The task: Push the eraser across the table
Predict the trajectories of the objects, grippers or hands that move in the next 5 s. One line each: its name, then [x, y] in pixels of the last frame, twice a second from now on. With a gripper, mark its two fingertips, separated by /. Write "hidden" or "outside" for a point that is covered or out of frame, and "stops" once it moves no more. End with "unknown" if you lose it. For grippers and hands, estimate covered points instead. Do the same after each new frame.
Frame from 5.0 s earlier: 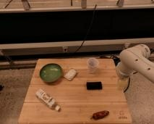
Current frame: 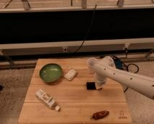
black rectangular eraser: [94, 86] [94, 86] [94, 86] [94, 86] [94, 86] [94, 86] [94, 86] [94, 86] [94, 86] [92, 86] [89, 86]
robot's right gripper: [97, 89]/[96, 87] [94, 89]/[93, 87] [93, 89]/[92, 88] [92, 89]/[91, 87] [92, 88]/[91, 87] [96, 86]/[96, 85] [103, 84]/[103, 83] [105, 85]/[105, 84] [103, 86]/[103, 85] [101, 86]/[100, 86] [97, 86]/[96, 85]

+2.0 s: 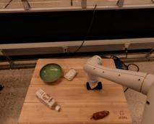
black rectangular eraser: [94, 86] [94, 86] [94, 86] [94, 86] [94, 86] [92, 86] [89, 86] [85, 87] [80, 89] [76, 91] [72, 94]
robot's right gripper: [92, 88]/[91, 87] [96, 86]/[96, 85] [103, 84]/[103, 83] [105, 85]/[105, 84] [103, 86]/[103, 85] [101, 86]/[100, 86] [97, 86]/[96, 85] [93, 87]/[92, 86] [87, 88]/[87, 87] [83, 90]/[82, 89] [80, 91]/[79, 91]

